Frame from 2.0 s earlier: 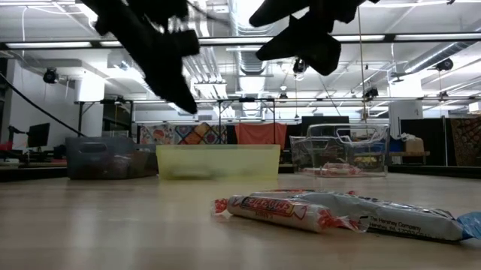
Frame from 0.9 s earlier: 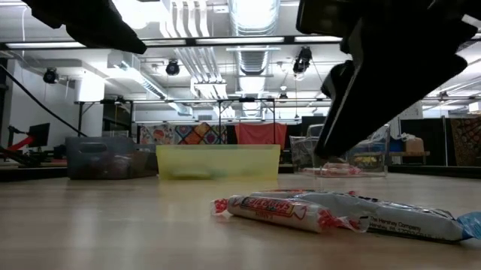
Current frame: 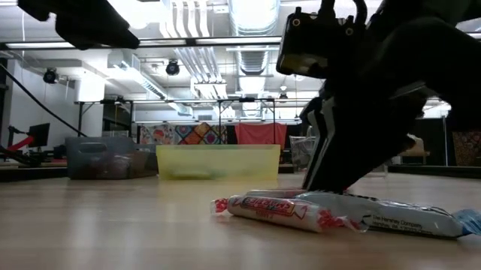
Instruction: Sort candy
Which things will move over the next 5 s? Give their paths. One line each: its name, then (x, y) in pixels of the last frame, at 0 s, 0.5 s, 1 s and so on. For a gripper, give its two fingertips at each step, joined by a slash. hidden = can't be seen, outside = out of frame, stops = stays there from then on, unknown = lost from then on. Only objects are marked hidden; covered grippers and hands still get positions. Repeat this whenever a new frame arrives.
Smarties candy roll: (293, 197) (290, 83) (332, 146) (336, 167) stops
robot's left gripper: (137, 43)/(128, 31) (120, 39)/(113, 18) (112, 48)/(104, 22) (90, 48)/(77, 14) outside outside outside outside (126, 35)/(126, 35) (139, 116)/(139, 116) (125, 139)/(126, 139)
robot's right gripper: (307, 200)/(305, 199) (292, 87)/(293, 87) (324, 126)/(327, 127) (310, 115)/(320, 118) (296, 81)/(302, 87) (295, 77)/(301, 83) (295, 78)/(302, 84) (296, 66)/(301, 74) (313, 35)/(315, 47) stops

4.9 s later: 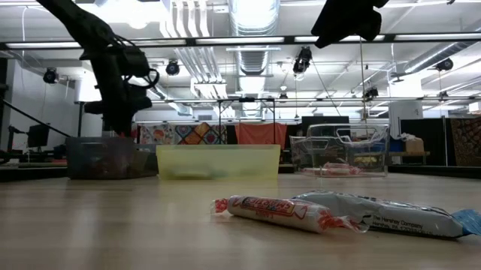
silver Hershey candy bar: (386, 214) (386, 214) (386, 214) (386, 214) (386, 214) (382, 210) (377, 206) (342, 171) (259, 89) (234, 126) (219, 167)
red wrapped candy: (123, 143) (125, 143) (135, 154) stops
robot's left gripper: (125, 138)/(125, 138) (121, 137)/(127, 137) (131, 111)/(138, 109) (145, 62)/(148, 51) outside outside outside outside (79, 21)/outside (74, 39)/(29, 16) (100, 48)/(65, 33)
robot's right gripper: (315, 37)/(318, 46) (314, 36)/(317, 46) (305, 26)/(310, 38) (313, 19)/(318, 41) (398, 77)/(405, 98) (395, 174)/(389, 177) (385, 230)/(380, 219) (363, 192)/(363, 192) (255, 70)/(255, 70) (234, 113)/(236, 113) (229, 95)/(237, 98)

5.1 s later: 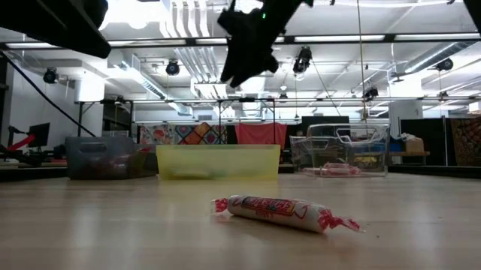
Smarties candy roll: (286, 214) (286, 214) (286, 213) (286, 198) (283, 153) (279, 175) (278, 184) (278, 184) (267, 184) (256, 126) (316, 92)
robot's left gripper: (103, 51)/(66, 38) (78, 44)/(21, 25) outside outside outside outside outside outside outside (87, 5)/(72, 1) (84, 8)/(71, 2)
robot's right gripper: (226, 82)/(234, 87) (245, 59)/(259, 82) (261, 175)/(284, 181) (276, 218)/(280, 217) (297, 86)/(298, 86) (300, 90)/(300, 90) (300, 114)/(301, 115) (273, 168)/(292, 168) (264, 193)/(268, 192) (258, 130)/(258, 130) (314, 90)/(314, 89)

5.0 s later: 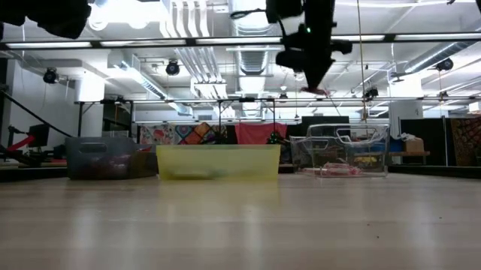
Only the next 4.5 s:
Smarties candy roll: (316, 92) (314, 170) stops
robot's left gripper: (84, 8)/(71, 2) (90, 13)/(81, 7) (97, 24)/(96, 23) (115, 41)/(115, 41) (108, 49)/(108, 49) (115, 35)/(115, 35) stops
robot's right gripper: (314, 90)/(314, 89) (310, 115)/(318, 113) (286, 86)/(286, 90) (334, 74)/(332, 76) (376, 63)/(373, 64) (387, 48)/(383, 49) stops

